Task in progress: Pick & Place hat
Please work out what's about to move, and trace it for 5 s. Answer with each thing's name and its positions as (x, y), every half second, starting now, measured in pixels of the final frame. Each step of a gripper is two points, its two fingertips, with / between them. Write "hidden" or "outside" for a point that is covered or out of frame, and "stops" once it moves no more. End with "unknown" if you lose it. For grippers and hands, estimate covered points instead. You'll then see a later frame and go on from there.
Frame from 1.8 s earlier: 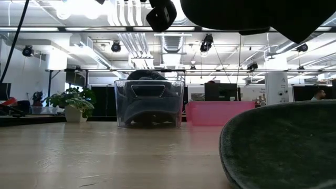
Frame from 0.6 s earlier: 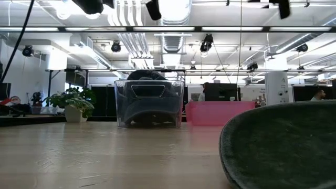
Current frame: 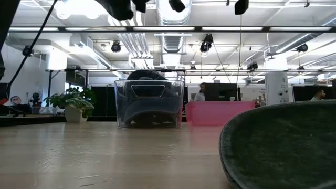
dark grey-green cap: hidden hidden hidden hidden hidden (211, 46) (208, 64) (207, 87) (214, 90) (221, 92) (229, 91)
pink plastic bin: (220, 113) (220, 113) (220, 113) (220, 113) (220, 113) (220, 113) (220, 113) (221, 113) (225, 113) (228, 113) (238, 113)
robot's left gripper: outside outside outside outside outside (204, 32)/(207, 19) (156, 19)/(157, 6) (139, 30)/(140, 19) stops
robot's right gripper: outside outside outside outside outside (218, 32)/(218, 32) (207, 67)/(208, 67) (200, 83)/(200, 84) (207, 95)/(207, 95) (215, 96)/(221, 103) (236, 98)/(244, 103)

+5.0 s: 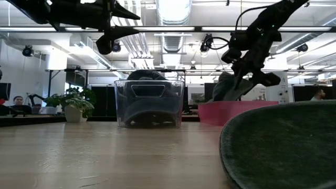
dark grey-green cap: (229, 91) (233, 92) (212, 98) (209, 98) (209, 98) (209, 98) (202, 94) (204, 96) (211, 101) (213, 103) (214, 104)
pink plastic bin: (238, 113) (238, 113) (238, 113) (238, 113) (238, 113) (238, 113) (231, 113) (225, 113) (223, 113) stops
robot's right gripper: (235, 97)/(243, 101) (244, 101)/(255, 105) (225, 87)/(231, 94) (227, 90)/(229, 92) (210, 86)/(220, 92) (205, 102)/(216, 105) (211, 103)/(212, 103) (212, 77)/(212, 77) (219, 89)/(219, 90) (229, 104)/(232, 107) (234, 103)/(242, 110)

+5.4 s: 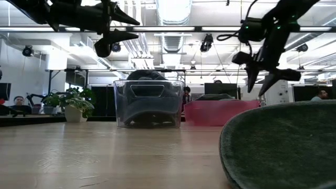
dark grey-green cap: (215, 106) (212, 106) (209, 106) (206, 107) (206, 107) (206, 107) (206, 107) hidden hidden hidden hidden
dark green cap: (291, 147) (291, 147) (291, 147) (291, 147) (291, 147) (291, 147) (292, 145) (277, 124) (268, 112) stops
pink plastic bin: (222, 113) (219, 113) (216, 113) (213, 113) (213, 113) (213, 113) (213, 113) hidden hidden hidden hidden
robot's left gripper: (138, 34)/(140, 23) (138, 35)/(140, 24) (138, 34)/(140, 23) (146, 35)/(146, 23) (161, 25)/(158, 10) (172, 4)/outside (173, 34)/outside (167, 101)/(164, 82) (177, 127)/(168, 116) (222, 78)/(224, 57) (220, 82)/(226, 63)
robot's right gripper: (249, 99)/(259, 103) (229, 111)/(237, 112) (231, 93)/(237, 94) (253, 60)/(258, 67) outside outside outside outside outside outside/(334, 99) outside

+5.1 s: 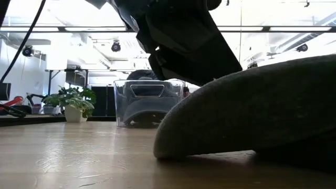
dark green cap: (269, 113) (265, 120) (265, 117) (276, 120) (288, 123) (299, 126) (305, 127) (307, 131) (305, 107) (303, 62) (300, 17)
robot's left gripper: (220, 82)/(226, 63) (164, 121)/(161, 113) (184, 113)/(183, 97) (259, 137)/(280, 118) (308, 67)/(335, 37) (246, 146)/(256, 140) (264, 138)/(282, 123) (278, 149)/(309, 127) outside outside outside

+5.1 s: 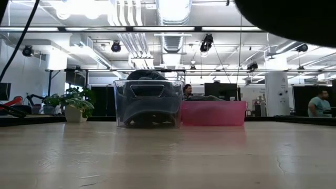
dark green cap: (299, 8) (304, 34) (302, 51) (290, 53) (278, 54) (267, 35) (257, 7) (247, 1) hidden hidden hidden
robot's right gripper: outside outside outside outside outside (317, 4)/(316, 40) (329, 20)/(326, 56) outside outside outside outside

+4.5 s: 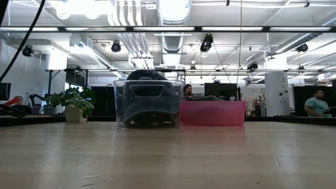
dark green cap: hidden hidden hidden hidden hidden hidden hidden (233, 8) (223, 1) (234, 4) (235, 8)
robot's left gripper: outside outside outside outside outside outside (213, 1)/outside (201, 9)/(200, 1) outside outside outside

